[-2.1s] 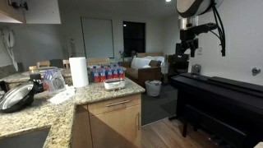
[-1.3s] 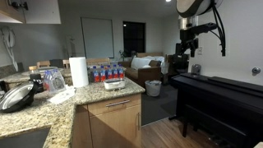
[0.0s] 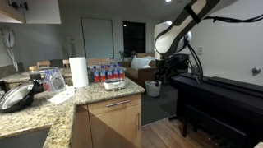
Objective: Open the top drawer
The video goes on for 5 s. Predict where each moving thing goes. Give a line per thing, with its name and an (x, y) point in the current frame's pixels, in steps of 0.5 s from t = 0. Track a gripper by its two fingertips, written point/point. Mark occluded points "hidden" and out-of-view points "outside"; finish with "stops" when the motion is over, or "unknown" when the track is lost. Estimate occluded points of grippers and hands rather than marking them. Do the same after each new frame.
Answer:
gripper: (167, 81)/(157, 86) (164, 87)/(155, 93) (162, 84)/(154, 91) (154, 90)/(151, 100) (148, 98)/(151, 109) (135, 101)/(140, 111) (127, 101)/(132, 112) (122, 98)/(126, 108) (124, 98)/(125, 108) (121, 96)/(120, 106) (125, 94)/(124, 104)

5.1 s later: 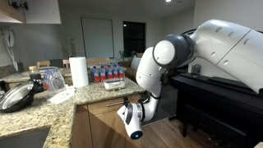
wooden drawer with metal handle: (115, 104) (115, 104) (115, 104) (115, 104) (115, 104) (115, 104) (115, 104) (115, 106) (115, 108) (116, 109) (116, 111)
gripper: (124, 98)/(123, 107) (118, 103)/(118, 112) (117, 99)/(117, 108) (117, 102)/(118, 107) (117, 101)/(117, 103) (117, 101)/(117, 103) (117, 102)/(117, 103) (117, 102)/(117, 104) (117, 103)/(117, 105) (120, 108)/(120, 109) (121, 111)/(121, 112)

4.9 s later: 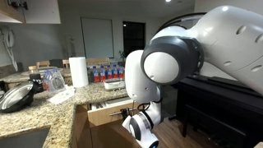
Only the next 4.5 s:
wooden drawer with metal handle: (116, 111) (116, 112) (116, 113) (117, 114) (117, 115) (118, 116) (118, 116) (118, 117) (118, 118) (118, 119)
gripper: (121, 110)/(121, 112) (122, 112)/(122, 114) (122, 113)/(122, 115) (123, 114)/(123, 116) (124, 116)/(124, 118) (124, 117)/(125, 119) (125, 118)/(125, 120) (125, 118)/(125, 120) (126, 121)/(127, 123) (128, 123)/(128, 125)

